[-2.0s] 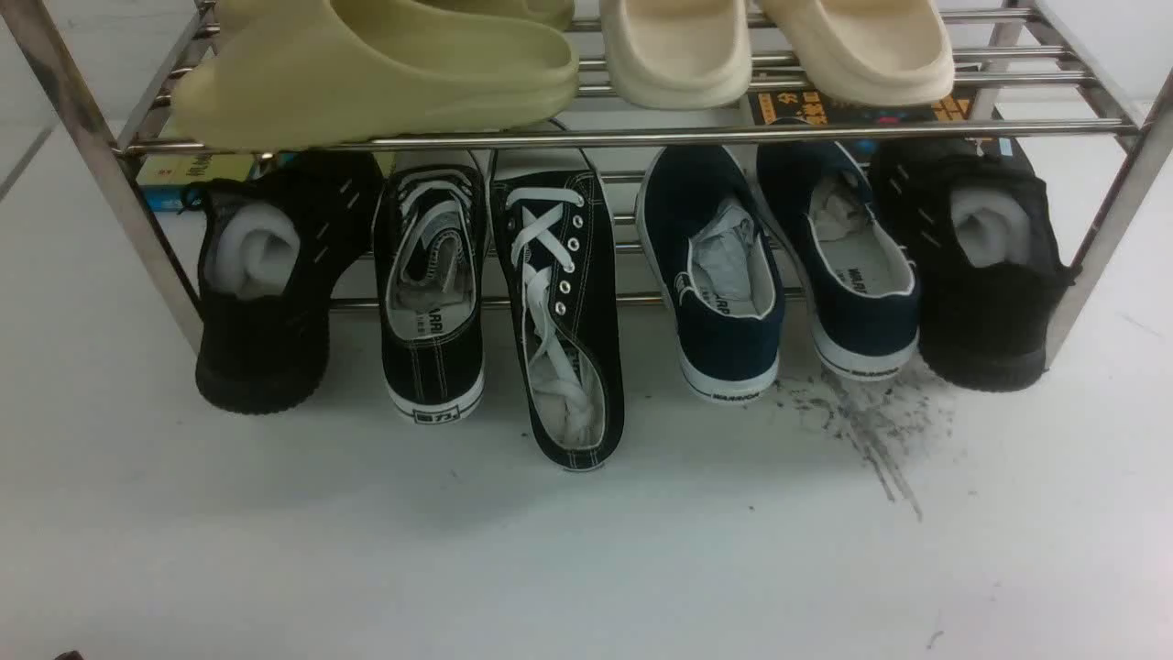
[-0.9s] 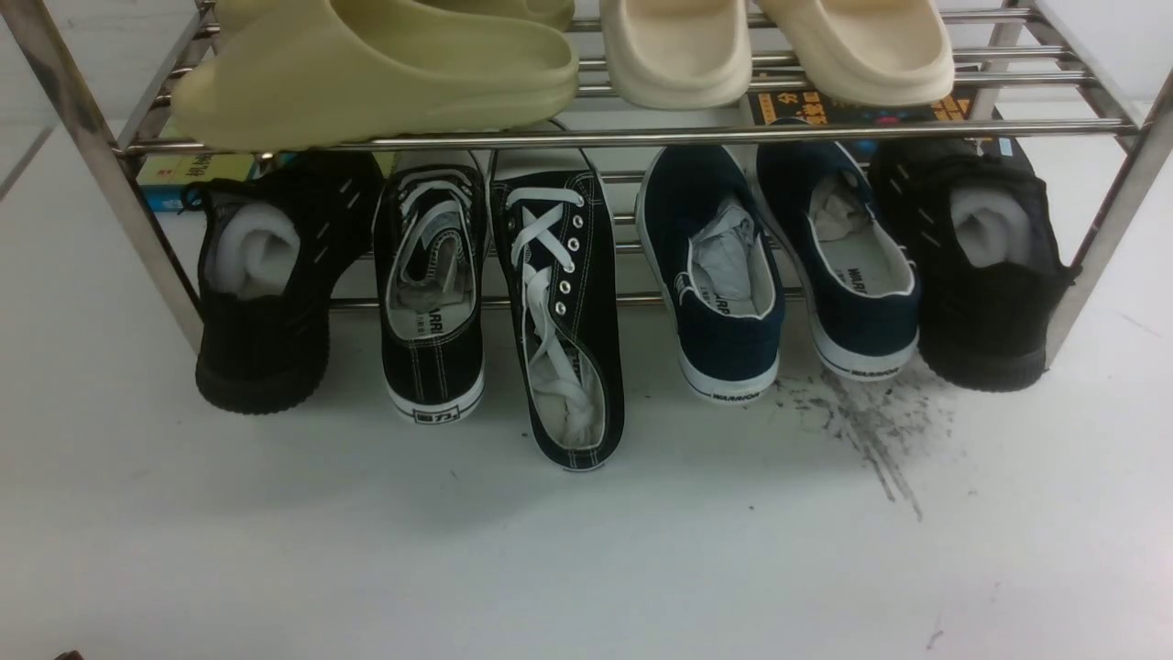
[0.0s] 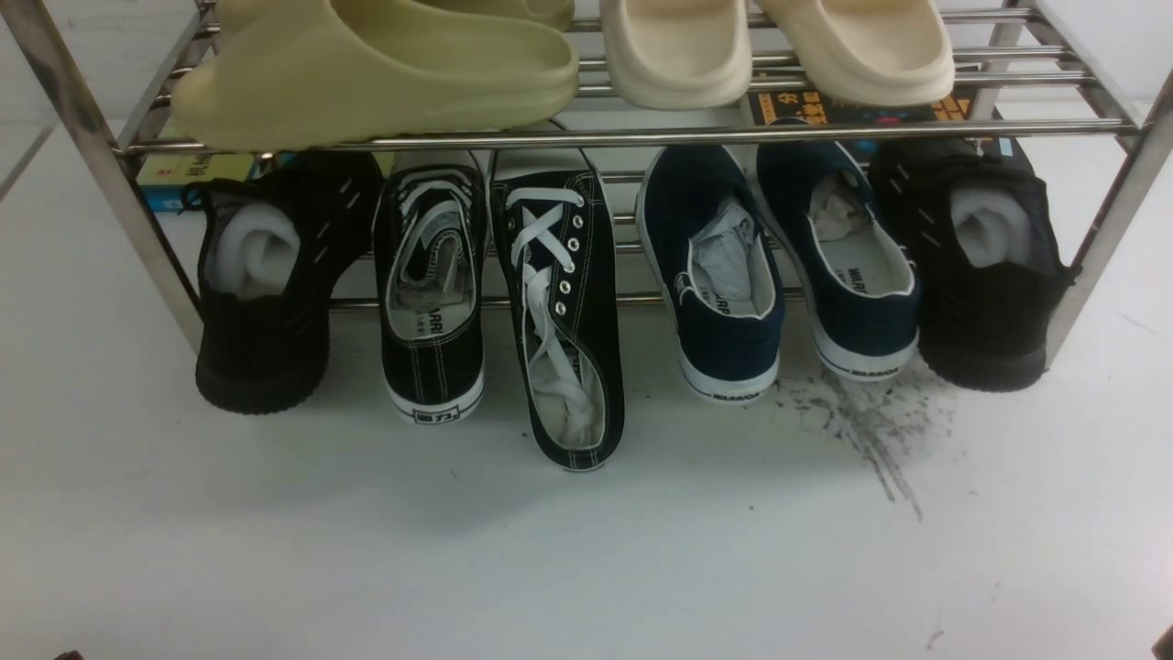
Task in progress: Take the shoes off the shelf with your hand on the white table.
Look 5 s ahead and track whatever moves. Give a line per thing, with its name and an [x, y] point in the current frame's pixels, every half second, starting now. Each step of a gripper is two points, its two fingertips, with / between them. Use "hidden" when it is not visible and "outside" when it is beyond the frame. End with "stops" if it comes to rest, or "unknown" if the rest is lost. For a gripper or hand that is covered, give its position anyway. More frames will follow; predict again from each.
navy slip-on shoe: [839, 255] [839, 255] [839, 255] [839, 255] [839, 255] [839, 255] [861, 259] [910, 260] [1008, 290] [1052, 480] [863, 589]
robot's right gripper: outside outside outside [917, 585]/[918, 584] [879, 365]/[889, 360] [825, 290]/[877, 260] [832, 310]/[840, 305] [905, 275]/[913, 272] [996, 283]/[1004, 280] [1077, 498]/[1085, 495] outside

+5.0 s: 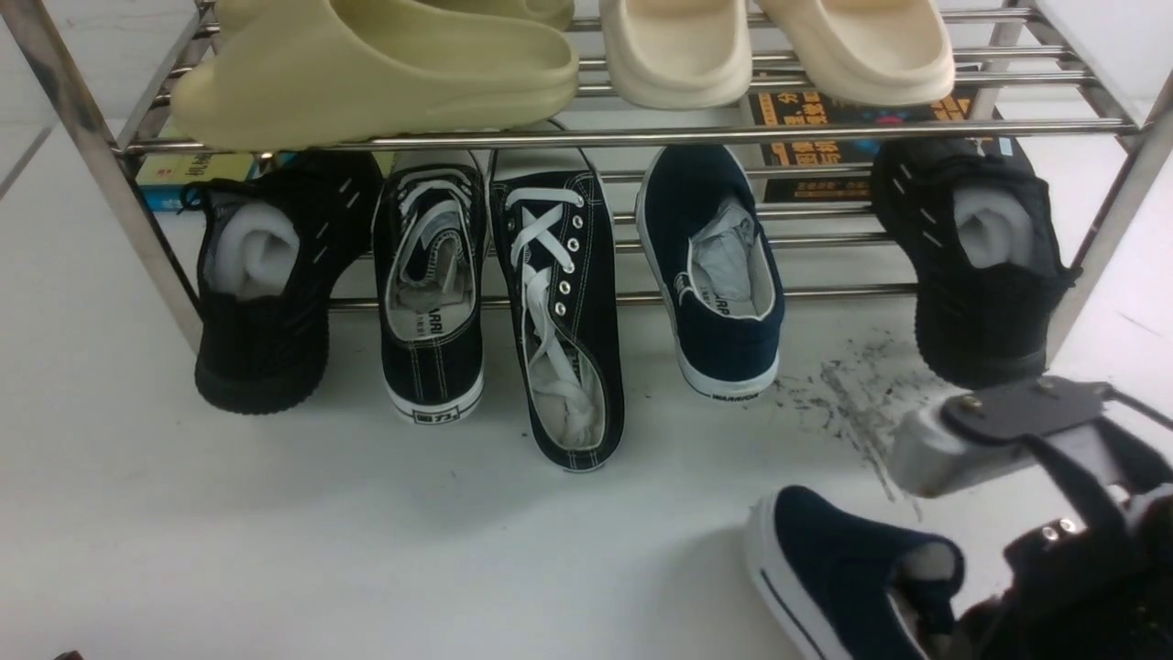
navy slip-on shoe: [863, 589] [798, 574] [775, 561] [772, 556] [772, 556] [772, 556] [772, 556] [772, 556] [772, 556] [772, 556] hidden
navy slip-on shoe: [713, 269] [713, 269] [713, 269] [713, 269] [713, 269] [739, 267] [771, 264] [798, 289] [801, 422] [752, 528] hidden
robot's right gripper: outside outside outside outside [667, 372]/[736, 342] [671, 296]/[734, 277] [668, 307]/[696, 297] [746, 267]/[754, 264] [781, 349]/[790, 347] outside outside

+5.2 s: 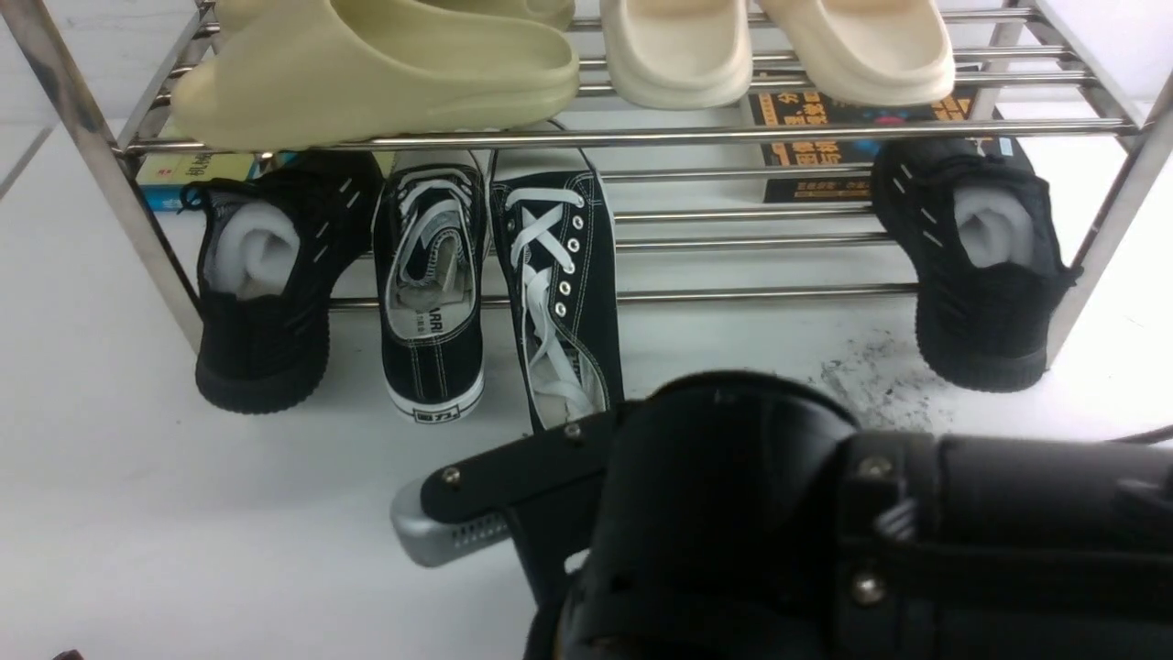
navy slip-on shoe: hidden [647, 554] [603, 514] [634, 556] hidden hidden hidden [642, 558] [635, 554] stops
robot's right gripper: outside outside [529, 529]/[550, 518] outside outside outside outside outside outside outside [498, 646]/[583, 614]

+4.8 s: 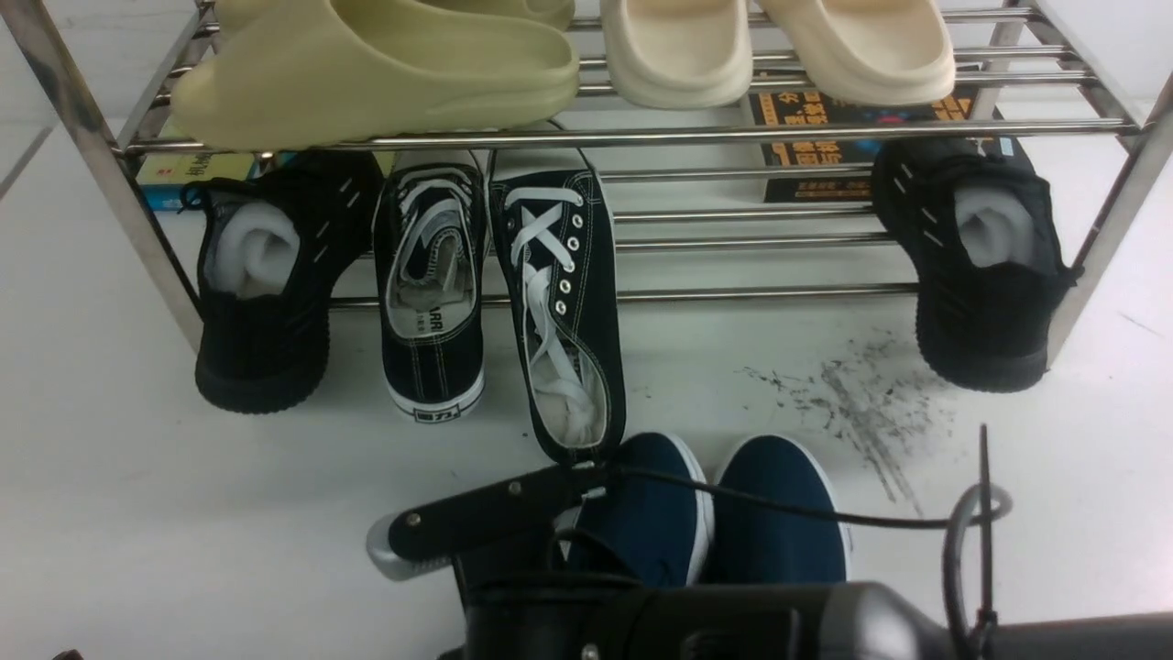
robot's right gripper: outside [557, 477]/[612, 448] [700, 572]/[700, 571] [998, 549]/[998, 549] outside outside outside outside outside outside [880, 472]/[891, 461]

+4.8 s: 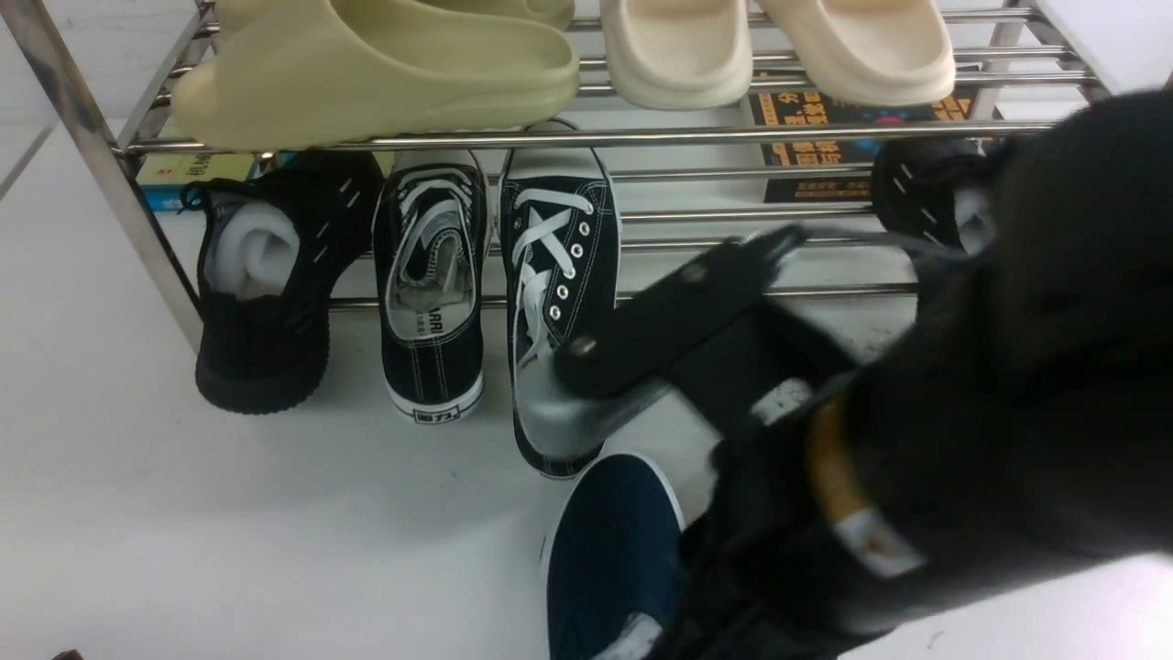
robot's right gripper: [694, 625]/[736, 587] outside [1059, 622]/[1059, 621] outside outside outside outside outside outside outside outside

